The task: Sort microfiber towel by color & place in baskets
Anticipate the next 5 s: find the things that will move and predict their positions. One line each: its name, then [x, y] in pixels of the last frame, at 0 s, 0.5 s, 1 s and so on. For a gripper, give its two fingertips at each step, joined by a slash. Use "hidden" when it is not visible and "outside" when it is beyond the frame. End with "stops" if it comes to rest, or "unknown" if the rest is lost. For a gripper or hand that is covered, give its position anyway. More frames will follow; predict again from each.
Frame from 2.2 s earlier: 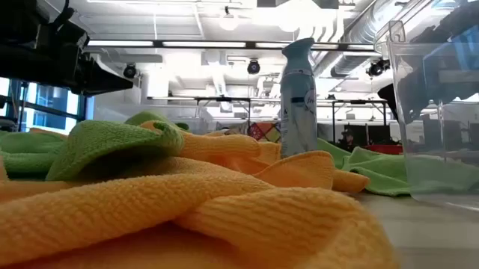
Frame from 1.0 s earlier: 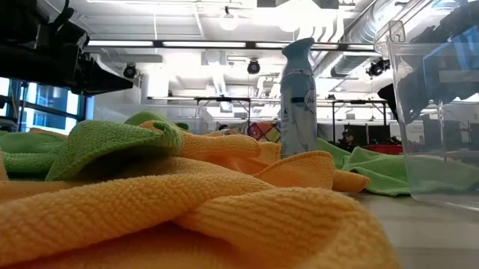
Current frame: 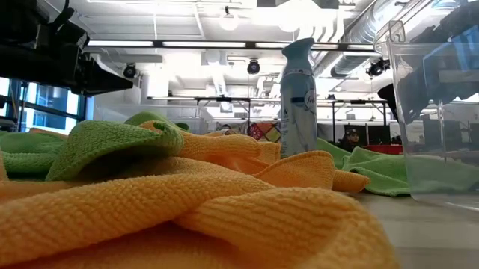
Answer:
light green microfiber towel: [397, 170] [397, 170] [397, 170] [397, 170] [397, 170] [397, 170] [397, 170] [398, 171] [400, 171] [400, 140] [400, 68]
robot's right gripper: [379, 97]/[379, 97] [378, 95]/[378, 95] [364, 80]/[364, 80] [353, 33]/[353, 33] [359, 40]/[360, 40] [362, 72]/[370, 73] [376, 134]/[385, 138] [392, 171]/[401, 174] [399, 184]/[400, 184] [395, 134]/[395, 134] [390, 34]/[390, 34]

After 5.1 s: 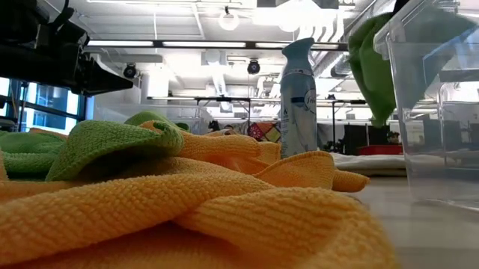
light green microfiber towel: [400, 54] [411, 36] [422, 18] hidden [469, 76] [472, 104] [473, 139] [473, 166] stops
robot's left gripper: [132, 85]/[132, 85] [132, 86]/[132, 86] [132, 86]/[132, 86] [132, 86]/[132, 86] [132, 86]/[132, 86] [132, 86]/[132, 86] [132, 86]/[132, 86] [132, 86]/[132, 86] [133, 60]/[133, 60] [138, 37]/[138, 37] [101, 80]/[101, 80]
robot's right gripper: [395, 23]/[395, 23] outside outside outside outside outside outside [415, 11]/[415, 18] [368, 18]/[369, 21] [353, 25]/[355, 28] [366, 38]/[367, 40]

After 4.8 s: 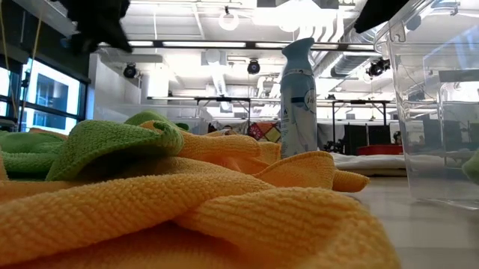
orange microfiber towel: [60, 139] [60, 139] [60, 139] [60, 138] [62, 136] [64, 136] [65, 135] [89, 106] [115, 74] [132, 58] [156, 55]
robot's left gripper: [129, 56]/[129, 56] [92, 101]/[93, 100] [66, 125]/[82, 123] [43, 128]/[61, 129] [59, 140]/[76, 138] [75, 130]/[85, 128] [70, 137]/[75, 137] [99, 84]/[99, 84] outside outside outside
robot's right gripper: [356, 30]/[357, 32] [378, 47]/[379, 48] [378, 47]/[379, 48] [378, 47]/[379, 48] [378, 47]/[379, 48] [378, 47]/[379, 48] [378, 47]/[379, 48] [378, 47]/[379, 48] [375, 47]/[376, 48] [367, 41]/[368, 43] [366, 41]/[367, 42]

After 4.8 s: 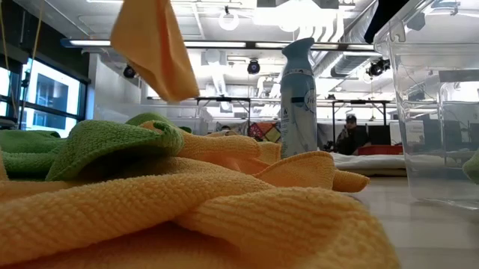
orange microfiber towel: [153, 43] [159, 72] [164, 101] [166, 115] [168, 123] hidden hidden hidden hidden hidden hidden
robot's left gripper: outside [163, 12]/[163, 12] [173, 64]/[173, 64] [174, 104]/[174, 103] [170, 102]/[177, 100] [155, 71]/[162, 67] [153, 42]/[158, 33] [137, 38]/[141, 27] [135, 36]/[138, 24] [132, 30]/[133, 16] [125, 30]/[124, 16]
robot's right gripper: [366, 41]/[367, 42] [366, 41]/[367, 42] [366, 41]/[367, 42] [366, 41]/[367, 42] [366, 41]/[367, 42] [366, 41]/[367, 42] [334, 13]/[334, 13] outside [258, 14]/[258, 14] [259, 22]/[259, 22] [223, 60]/[223, 60]

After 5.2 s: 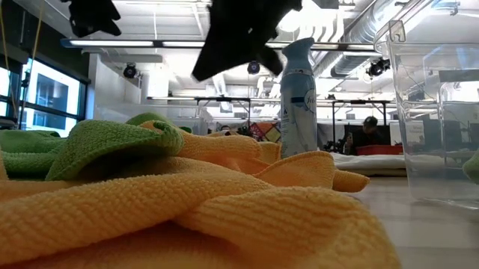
green microfiber towel with tag: [145, 130] [145, 130] [145, 130] [141, 125] [132, 113] [127, 98] [187, 65] [271, 52] [339, 36] [413, 45] [438, 86]
robot's right gripper: [195, 79]/[195, 79] [161, 105]/[171, 111] [160, 110]/[181, 115] [156, 133]/[175, 135] [168, 138]/[170, 138] [162, 55]/[162, 55] outside outside outside outside outside

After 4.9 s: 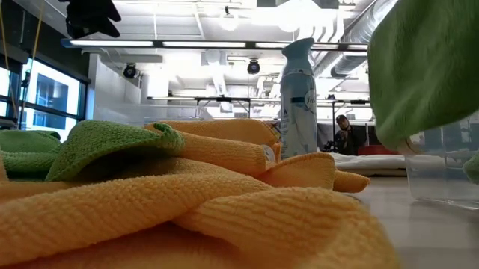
green microfiber towel with tag: [428, 66] [466, 140] [460, 171] [458, 184] [458, 185] [458, 185] [455, 185] stops
robot's left gripper: [118, 36]/[119, 23] [121, 38]/[123, 26] [121, 39]/[124, 27] [122, 38]/[124, 27] [120, 37]/[121, 25] [121, 37]/[121, 25] [120, 37]/[121, 25] [120, 37]/[121, 25] [120, 38]/[123, 25] [121, 42]/[125, 30] [135, 57]/[143, 45]
robot's right gripper: outside outside outside outside outside outside outside outside outside outside [407, 13]/[406, 13]

